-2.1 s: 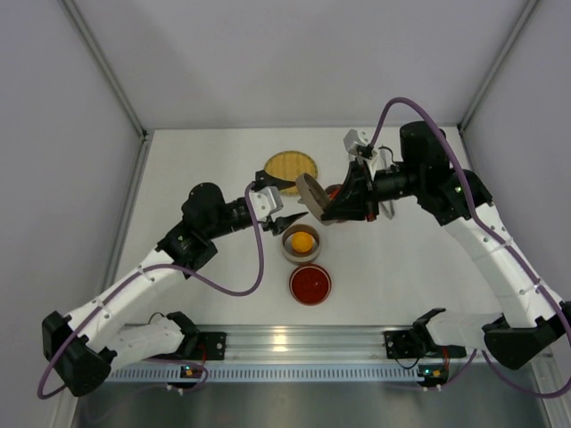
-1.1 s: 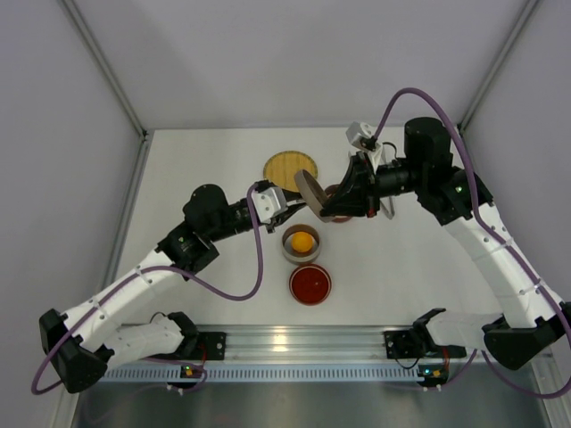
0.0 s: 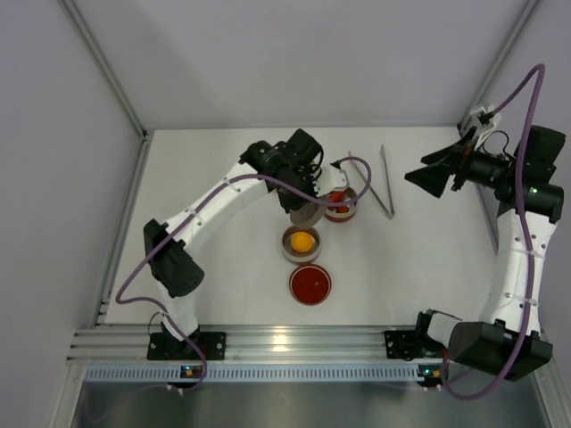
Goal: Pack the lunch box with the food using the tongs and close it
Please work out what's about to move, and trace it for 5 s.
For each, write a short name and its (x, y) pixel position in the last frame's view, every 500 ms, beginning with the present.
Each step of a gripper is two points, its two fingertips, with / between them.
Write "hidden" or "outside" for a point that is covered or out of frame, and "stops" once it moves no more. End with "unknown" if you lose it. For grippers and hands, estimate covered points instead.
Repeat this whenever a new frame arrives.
brown round lid: (309, 211) (306, 230) (297, 236) (299, 238) (302, 242) stops
robot's left gripper: (297, 207)/(297, 208) (296, 219)/(296, 220) (288, 229)/(288, 230) (289, 233)/(289, 234) (294, 235)/(294, 236) (297, 236)/(295, 242) (303, 235)/(302, 243) (291, 239)/(290, 246) (292, 220)/(294, 242) (281, 213)/(289, 232) (298, 219)/(302, 237)
robot's right gripper: (406, 173)/(421, 158) (405, 191)/(420, 177) (405, 200)/(419, 185) (404, 204)/(418, 189) (405, 207)/(418, 190) (405, 207)/(418, 189) (406, 207)/(419, 188) (406, 207)/(419, 188) (405, 208)/(418, 189) (404, 211)/(417, 192) (399, 222)/(413, 212)

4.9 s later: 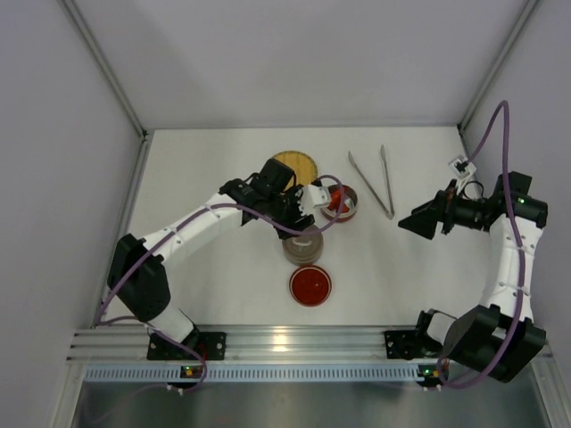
brown round lid: (302, 242) (302, 242) (302, 242) (302, 242) (301, 238) (300, 223) (296, 237) (299, 240) (301, 243) stops
robot's left gripper: (296, 217)/(301, 235) (299, 226)/(299, 245) (301, 232)/(300, 248) (304, 239)/(303, 245) (304, 234)/(304, 234) (300, 219)/(301, 219) (297, 230)/(297, 231) (297, 234)/(298, 235) (302, 238)/(303, 238) stops

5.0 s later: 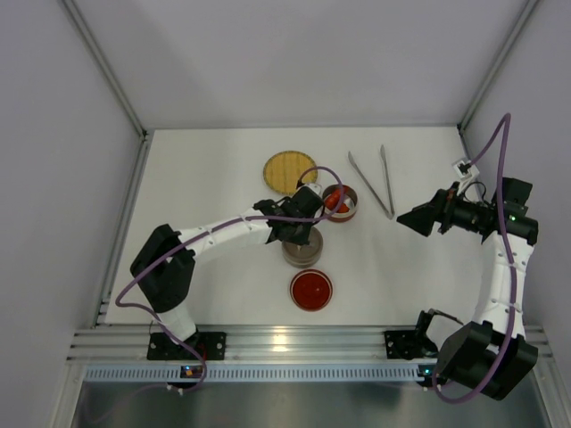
brown round lid: (302, 244) (303, 244) (299, 249) (273, 243) (262, 240) (260, 243) stops
brown round container: (302, 248) (303, 248) (299, 253) (273, 247) (263, 244) (261, 248) stops
robot's left gripper: (301, 238)/(302, 238) (302, 239)/(303, 239) (302, 245)/(302, 246) (269, 234)/(268, 235) (261, 231)/(261, 235) (256, 220)/(255, 240) (266, 200)/(269, 227) (287, 288)/(280, 300) (294, 305)/(288, 311) (302, 304)/(296, 311) (298, 310)/(297, 312)

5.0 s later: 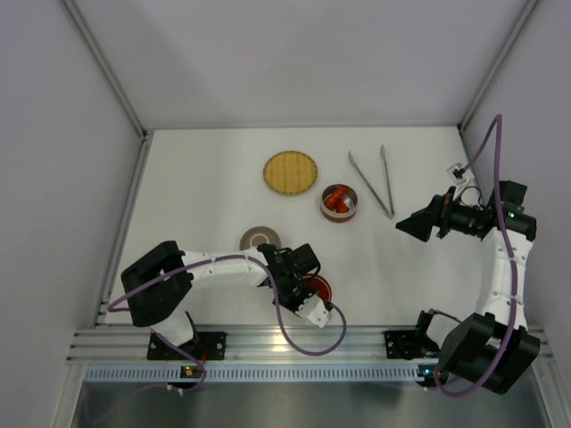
red round lid: (310, 294) (311, 293) (321, 233) (326, 224) (326, 213) (323, 206) (316, 195) (311, 178) (312, 179) (315, 183) (317, 183)
robot's left gripper: (298, 310)/(297, 312) (301, 311)/(301, 311) (322, 243)/(322, 243) (319, 248)/(319, 248) (322, 231)/(322, 231) (321, 224)/(321, 224) (317, 212)/(317, 212) (316, 193)/(316, 193) (317, 193)/(317, 193) stops
robot's right gripper: (397, 224)/(411, 215) (397, 224)/(411, 215) (398, 216)/(408, 205) (377, 233)/(378, 210) (400, 186)/(406, 166) (467, 163)/(475, 174) (406, 176)/(421, 174) (361, 191)/(366, 176) (329, 202)/(333, 181) (321, 192)/(325, 177) (319, 187)/(319, 184)

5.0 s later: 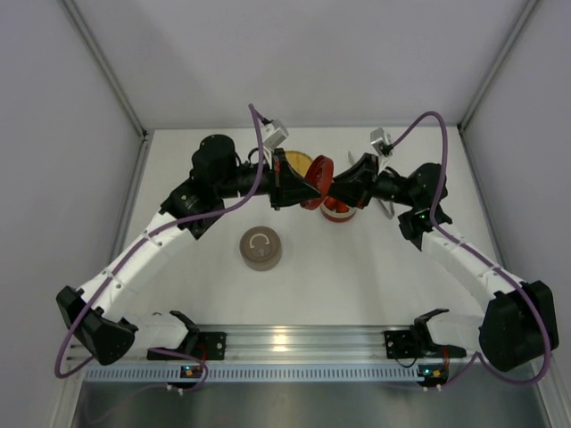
red round lid: (318, 183) (329, 177) (342, 187) (341, 186) (339, 190) (338, 190) (336, 195) (341, 203) (341, 203) (344, 221) (335, 256)
red round container: (339, 203) (339, 203) (339, 203) (339, 203) (339, 203) (339, 203) (339, 203) (340, 208) (341, 208) (343, 225) (334, 261)
robot's left gripper: (321, 192)/(321, 192) (276, 174)/(293, 182) (230, 180)/(254, 186) (221, 187)/(247, 195) (221, 193)/(247, 201) (222, 194)/(247, 202) (222, 193)/(247, 201) (222, 193)/(247, 201) stops
robot's right gripper: (319, 187)/(319, 185) (329, 175)/(330, 174) (351, 194)/(352, 193) (344, 185)/(344, 185) (343, 190)/(343, 190) (342, 190)/(342, 190) (340, 192)/(341, 191) (346, 201)/(346, 201) (345, 203)/(346, 202) (349, 220)/(349, 219) (342, 255)/(342, 254)

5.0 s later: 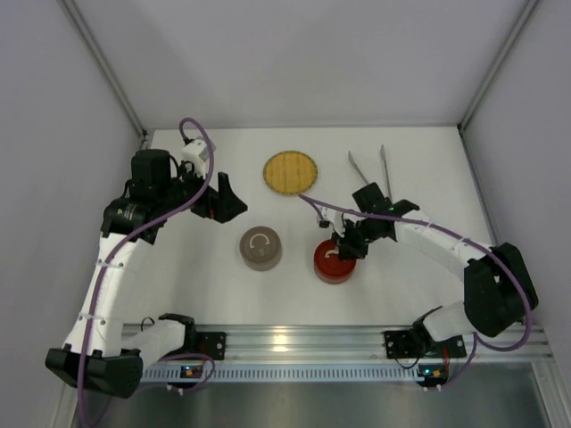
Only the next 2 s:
robot's left gripper: (221, 196)/(246, 206) (213, 198)/(241, 205) (214, 200)/(242, 206) (216, 203)/(242, 213) (213, 231)/(239, 241)
robot's right gripper: (340, 257)/(340, 257) (334, 259)/(334, 258) (329, 264)/(338, 254) (330, 241)/(346, 219) (370, 218)/(395, 208)

